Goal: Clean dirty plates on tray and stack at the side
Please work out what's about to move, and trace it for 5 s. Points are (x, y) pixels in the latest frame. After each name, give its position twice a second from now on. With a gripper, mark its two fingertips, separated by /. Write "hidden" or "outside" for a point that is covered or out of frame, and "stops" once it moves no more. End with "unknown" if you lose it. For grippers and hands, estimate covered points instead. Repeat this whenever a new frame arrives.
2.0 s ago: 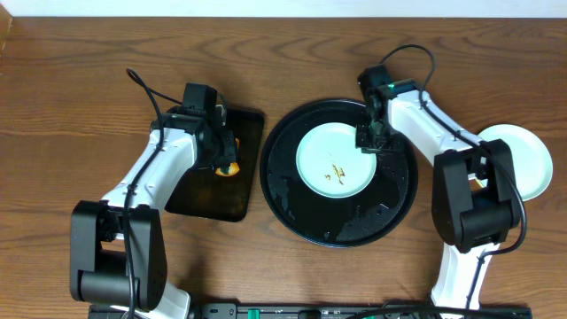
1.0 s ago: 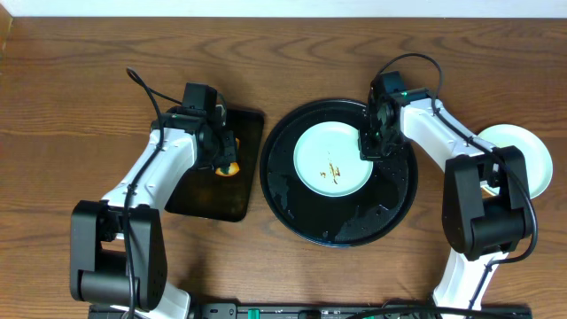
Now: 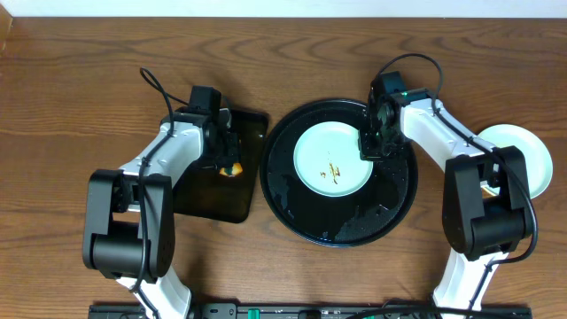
yellow and green sponge: (230, 158) (229, 152) (227, 147) (225, 121) (218, 102) (216, 98) (216, 105) (220, 134) (256, 141) (316, 143) (340, 160)
robot's left gripper: (227, 161)/(229, 161) (227, 157)/(229, 157) (224, 150)/(225, 150) (222, 126)/(223, 126) (209, 104)/(211, 104) (209, 103)/(210, 103) (207, 103)/(209, 103) (215, 147)/(216, 147) (246, 137)/(248, 136) (314, 144)/(315, 145) (343, 167)/(345, 167)

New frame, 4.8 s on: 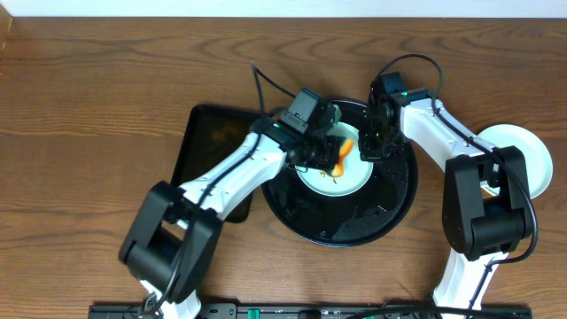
yellow and green sponge: (338, 156) (342, 167) (334, 164) (309, 140) (258, 137) (234, 148) (237, 157) (237, 157) (239, 160) (230, 160) (234, 157)
robot's left gripper: (335, 158)/(336, 158) (348, 173)/(349, 173) (326, 167)/(327, 167) (303, 139)/(304, 139) (242, 138)/(244, 138) (235, 150)/(236, 150) (221, 161)/(222, 160) (222, 157)/(223, 156) (244, 160)/(246, 160) (218, 170)/(220, 170) (236, 160)/(238, 160)

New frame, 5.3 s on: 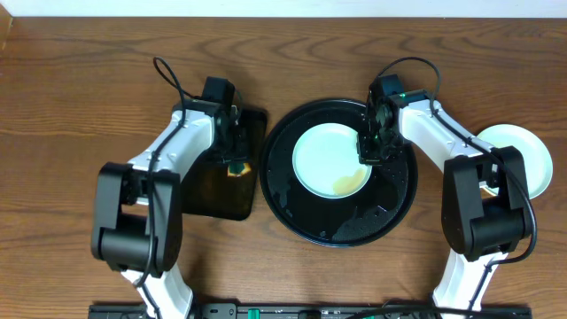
pale green plate: (332, 160) (331, 161) (349, 153) (366, 144) (379, 144) (385, 155) (388, 158) (388, 158) (388, 157) (386, 154) (384, 152)
robot's left gripper: (223, 161)/(242, 158) (206, 166)/(238, 163) stops
robot's right gripper: (369, 163)/(369, 163) (368, 161)/(368, 161) (379, 136)/(379, 136) (403, 108)/(403, 108) (391, 101)/(391, 101) (394, 106)/(395, 106) (425, 117)/(425, 117) (423, 122)/(433, 123) (428, 144)/(441, 147) (424, 150)/(430, 151) (422, 157)/(422, 157)

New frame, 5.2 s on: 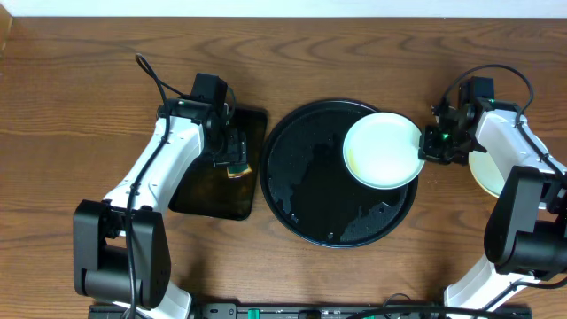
pale green plate: (384, 151) (378, 136) (375, 121) (380, 103) (397, 102) (422, 114) (474, 125) (499, 141) (510, 159) stops
robot's left gripper: (206, 162)/(239, 159) (206, 162)/(239, 158) (206, 162)/(239, 158) (206, 162)/(239, 158) (206, 162)/(239, 158) (206, 161)/(239, 157) (206, 161)/(239, 157) (206, 161)/(239, 157) (204, 162)/(239, 158) (170, 170)/(211, 164) (158, 177)/(200, 167)
robot's right gripper: (422, 157)/(422, 157) (437, 122)/(437, 122) (411, 112)/(411, 112) (416, 100)/(416, 100) (409, 99)/(409, 99) (447, 115)/(447, 115) (520, 142)/(520, 142) (565, 168)/outside (529, 150)/(539, 161) (432, 129)/(453, 134) (396, 141)/(440, 143)

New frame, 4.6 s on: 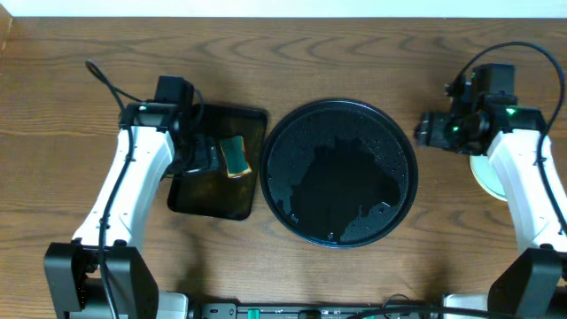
robot's left gripper: (165, 174)/(205, 167) (155, 181)/(198, 170) (142, 190)/(187, 178) (143, 191)/(188, 179) (142, 191)/(188, 179) (143, 191)/(188, 179) (143, 191)/(188, 179) (143, 191)/(188, 179) (143, 191)/(188, 179) (143, 191)/(188, 179) (149, 197)/(190, 184)
robot's right gripper: (417, 132)/(451, 138) (390, 142)/(435, 142) (390, 169)/(438, 165) (391, 172)/(438, 169) (395, 175)/(443, 171) (409, 165)/(459, 160) (418, 174)/(469, 171) (411, 182)/(459, 180) stops

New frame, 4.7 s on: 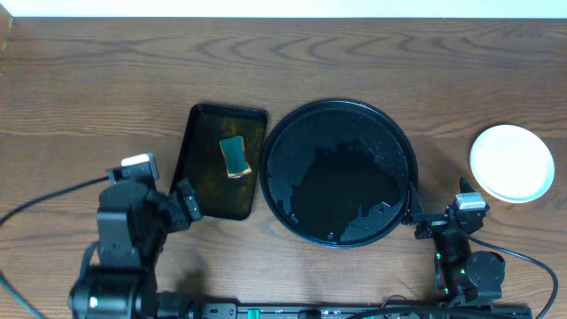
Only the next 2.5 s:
robot's left gripper: (140, 194)/(186, 181) (153, 193)/(192, 181) (155, 185)/(195, 178) stops

